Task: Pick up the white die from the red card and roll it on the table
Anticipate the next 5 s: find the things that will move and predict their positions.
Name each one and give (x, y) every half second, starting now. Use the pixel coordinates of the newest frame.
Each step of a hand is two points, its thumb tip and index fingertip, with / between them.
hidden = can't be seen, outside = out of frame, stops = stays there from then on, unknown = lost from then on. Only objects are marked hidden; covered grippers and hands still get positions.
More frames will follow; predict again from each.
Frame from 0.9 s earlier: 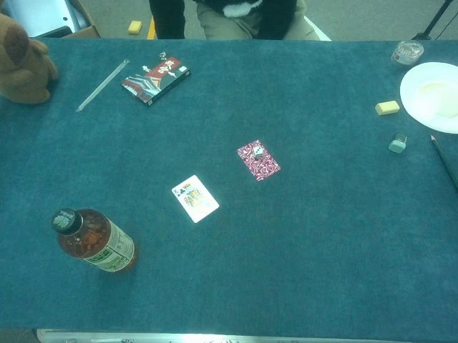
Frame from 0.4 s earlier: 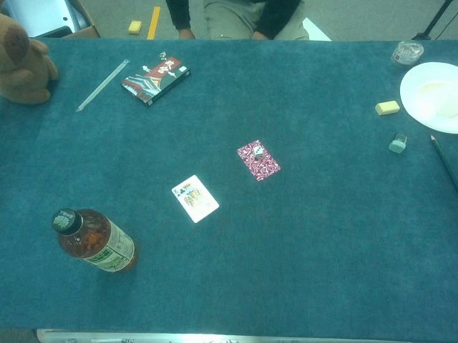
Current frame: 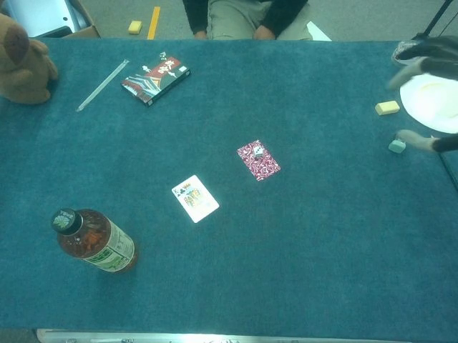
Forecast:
white die: (258, 152) (258, 152) (258, 152) (257, 156) (256, 158) (254, 157) (255, 156) (267, 141) (273, 108) (234, 141) (210, 164)
black smartphone: hidden hidden hidden hidden (204, 11) (225, 26) (221, 30) stops
five-fingered robot hand: (396, 134)/(389, 88) (309, 139)/(301, 114) (276, 151)/(270, 130) (268, 156)/(263, 141) (260, 160)/(257, 148) (255, 161)/(253, 151) (254, 159)/(250, 152) (266, 146)/(265, 139) (273, 113)/(272, 104) (279, 72)/(272, 1) (330, 89)/(320, 24)
human hand on the left: (208, 43)/(202, 51) outside outside outside (191, 10)/(189, 19) (233, 9)/(214, 25) (228, 15)/(213, 28) (223, 12)/(210, 29) (222, 13)/(210, 29) stops
human hand on the right: (253, 39)/(258, 47) (264, 37)/(269, 46) (259, 39)/(263, 47) (216, 23)/(223, 20) (205, 15)/(210, 3) (233, 28)/(235, 16) (225, 34)/(233, 19) (227, 33)/(231, 20) (226, 29)/(230, 20) (228, 26)/(231, 20) (227, 29)/(233, 21)

